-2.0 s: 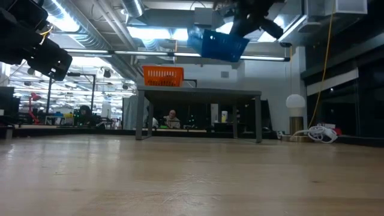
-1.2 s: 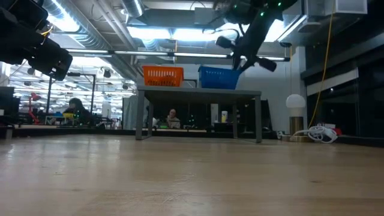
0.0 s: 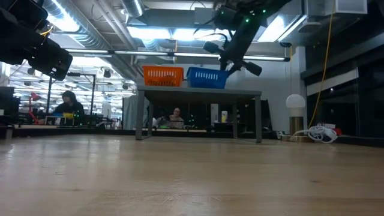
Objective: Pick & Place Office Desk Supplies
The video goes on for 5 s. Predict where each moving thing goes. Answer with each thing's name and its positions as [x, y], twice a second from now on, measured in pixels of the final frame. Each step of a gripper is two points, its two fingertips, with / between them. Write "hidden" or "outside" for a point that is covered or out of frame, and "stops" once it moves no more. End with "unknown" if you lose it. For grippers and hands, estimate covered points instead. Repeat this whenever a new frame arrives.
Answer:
robot's left gripper: [67, 59]/[46, 47] [67, 59]/[46, 47] [67, 59]/[46, 47] [67, 59]/[46, 47] [65, 59]/[44, 46] [65, 59]/[44, 46] [65, 59]/[44, 46] [72, 60]/[54, 49] stops
robot's right gripper: [218, 83]/[219, 83] [216, 80]/[216, 80] [216, 82]/[217, 83] [215, 86]/[216, 86] [215, 86]/[216, 87] [207, 67]/[215, 72] [210, 67]/[218, 71] [226, 47]/[234, 51] [305, 50]/[314, 53] outside outside

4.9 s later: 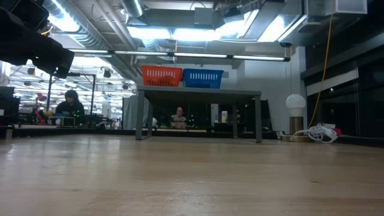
yellow plastic basket: hidden hidden hidden hidden hidden hidden [272, 13] [268, 50] [261, 77] [252, 77] [243, 77]
robot's left gripper: [72, 60]/[54, 50] [72, 62]/[54, 51] [69, 62]/[50, 51] [67, 62]/[47, 50] [63, 63]/[42, 51] stops
robot's right gripper: outside outside outside outside outside outside [282, 26]/[282, 26] [279, 56]/[279, 56] [272, 80]/[273, 80] [256, 77]/[256, 77] [252, 83]/[252, 83]

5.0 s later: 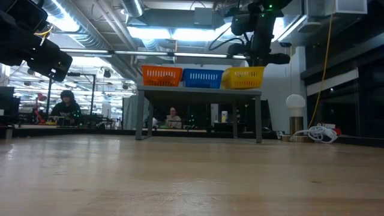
robot's left gripper: [64, 61]/[43, 49] [64, 61]/[43, 49] [61, 61]/[39, 48] [61, 60]/[39, 48] [62, 60]/[39, 48] [62, 60]/[39, 48] [62, 60]/[39, 48] [62, 60]/[39, 48] [61, 60]/[39, 47] [65, 44]/[41, 30] [73, 14]/[52, 0]
robot's right gripper: [252, 83]/[252, 83] [252, 83]/[252, 83] [255, 88]/[255, 88] [250, 88]/[250, 88] [249, 88]/[249, 88] [249, 88]/[249, 88] [248, 87]/[248, 87] [245, 87]/[251, 88] [243, 86]/[255, 89] [239, 75]/[251, 79] [243, 50]/[254, 53]

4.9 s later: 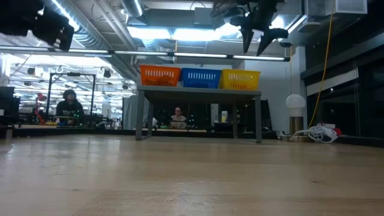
robot's left gripper: [70, 23]/[48, 10] outside outside outside outside [84, 11]/[84, 10] [94, 38]/[93, 38] [97, 50]/[97, 50] [103, 64]/[102, 64] [106, 85]/[106, 85] [107, 86]/[107, 86]
robot's right gripper: [244, 56]/[256, 58] [231, 13]/[238, 17] outside outside outside outside outside outside [374, 86]/[370, 86] outside outside

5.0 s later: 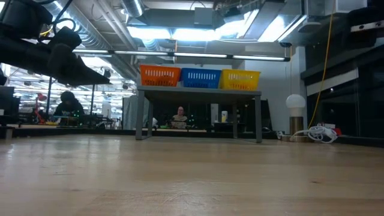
robot's right gripper: outside [367, 20]/[362, 22] [350, 32]/[346, 33] [360, 28]/[356, 29] stops

